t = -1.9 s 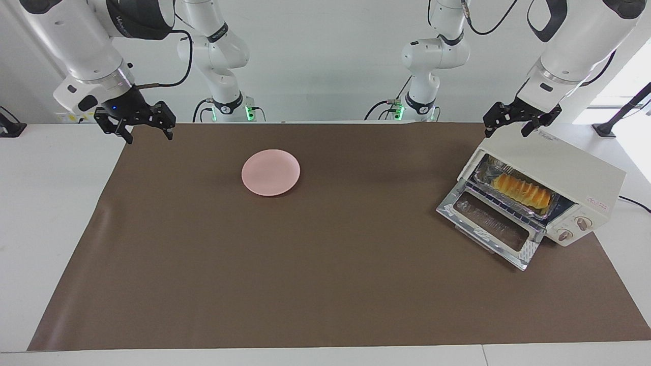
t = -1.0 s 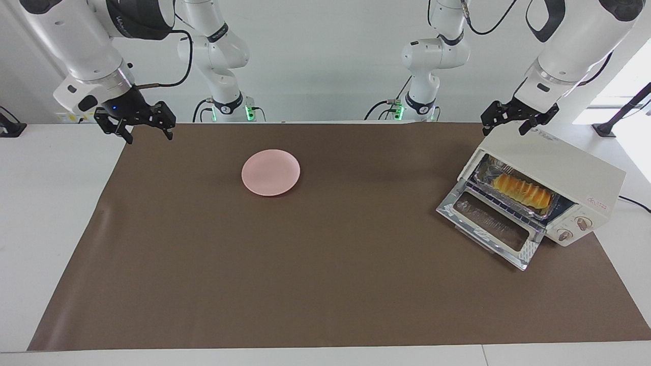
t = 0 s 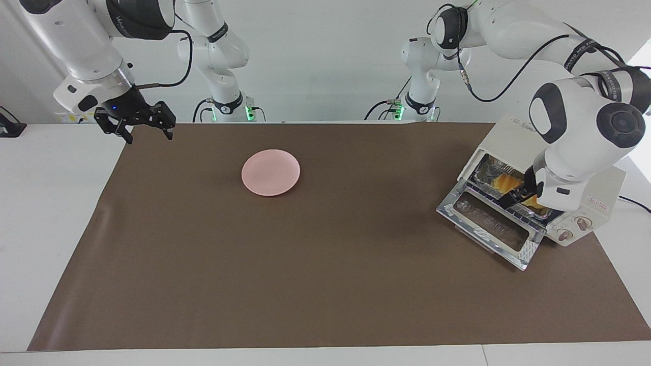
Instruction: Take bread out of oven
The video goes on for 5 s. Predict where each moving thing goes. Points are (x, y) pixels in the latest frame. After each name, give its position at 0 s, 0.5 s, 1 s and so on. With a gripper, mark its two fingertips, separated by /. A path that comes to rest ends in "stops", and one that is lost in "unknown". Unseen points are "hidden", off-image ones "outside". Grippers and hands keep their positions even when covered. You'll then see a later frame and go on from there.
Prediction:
golden ridged bread loaf: (522, 190) (522, 190) (522, 190) (521, 191) (517, 202) (475, 230) (402, 225) (357, 223) stops
aluminium foil tray: (514, 188) (514, 188) (514, 188) (513, 189) (510, 198) (470, 225) (398, 218) (355, 215) stops
robot's left gripper: (505, 206)/(534, 190) (497, 219)/(517, 197) (489, 211)/(505, 189) (481, 212)/(495, 193) (489, 205)/(490, 205) (430, 226)/(431, 225) (336, 210)/(336, 210) (330, 207)/(338, 205) (359, 207)/(389, 199) (490, 172)/(520, 162) (502, 152)/(532, 145)
robot's right gripper: (132, 141)/(169, 137) (132, 141)/(169, 137) (132, 141)/(169, 137) (132, 141)/(169, 137) (131, 141)/(168, 137) (130, 141)/(167, 137) (128, 140)/(165, 137) (128, 140)/(164, 137) (132, 142)/(169, 139) (202, 167)/(237, 167) (269, 190)/(300, 194)

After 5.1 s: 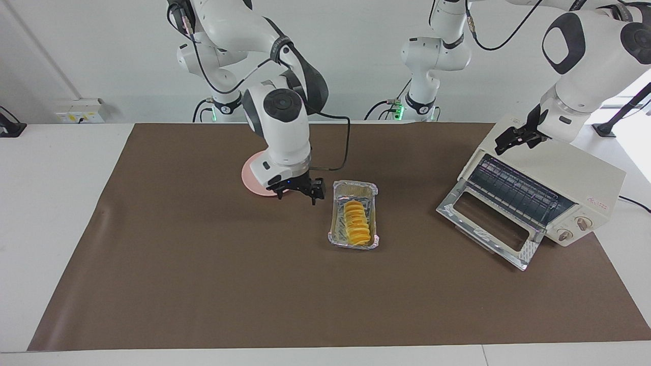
golden ridged bread loaf: (357, 223) (357, 223) (357, 223) (356, 223) (352, 222) (316, 226) (274, 241) (265, 243) stops
aluminium foil tray: (354, 215) (354, 215) (354, 215) (352, 215) (349, 215) (313, 217) (269, 231) (260, 235) stops
robot's left gripper: (501, 152)/(530, 145) (498, 141)/(528, 135) (494, 137)/(524, 133) (497, 141)/(527, 136) (495, 142)/(526, 138) (497, 144)/(528, 141) (499, 146)/(531, 143) stops
robot's right gripper: (278, 195)/(309, 200) (319, 216)/(347, 223) (317, 220)/(345, 227) (325, 225)/(335, 228) (330, 225)/(330, 225) (294, 226)/(295, 227) (241, 246)/(242, 246) (241, 253)/(241, 253) (232, 247)/(247, 246) (230, 234)/(260, 233) (244, 234)/(273, 234)

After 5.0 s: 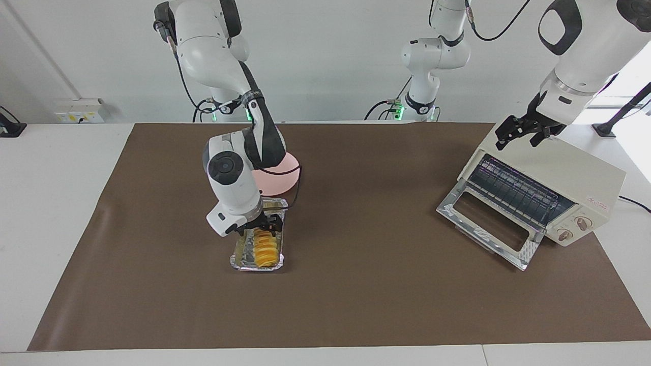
golden ridged bread loaf: (265, 243) (264, 244) (262, 245) (259, 245) (255, 232) (251, 196) (264, 175) (273, 170) stops
robot's right gripper: (244, 233)/(273, 234) (244, 238)/(273, 239) (255, 241)/(266, 242) (256, 242)/(259, 242) (254, 230)/(257, 230) (247, 190)/(250, 190) (262, 165)/(265, 165) (271, 167)/(274, 167) (270, 167)/(277, 167) (261, 165)/(287, 165) (207, 164)/(239, 161)

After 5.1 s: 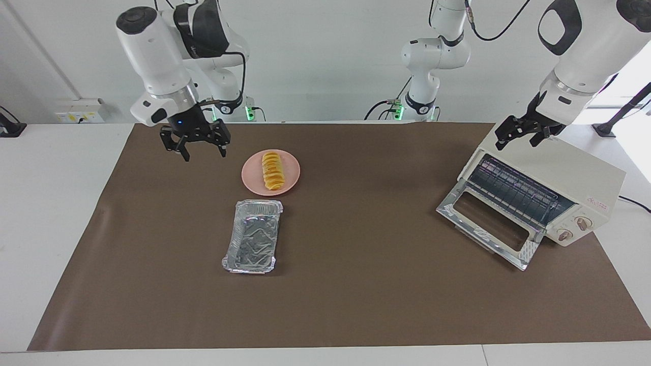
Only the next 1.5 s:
robot's right gripper: (189, 159)/(222, 155) (156, 125)/(193, 121) (150, 134)/(187, 131) (151, 137)/(187, 133)

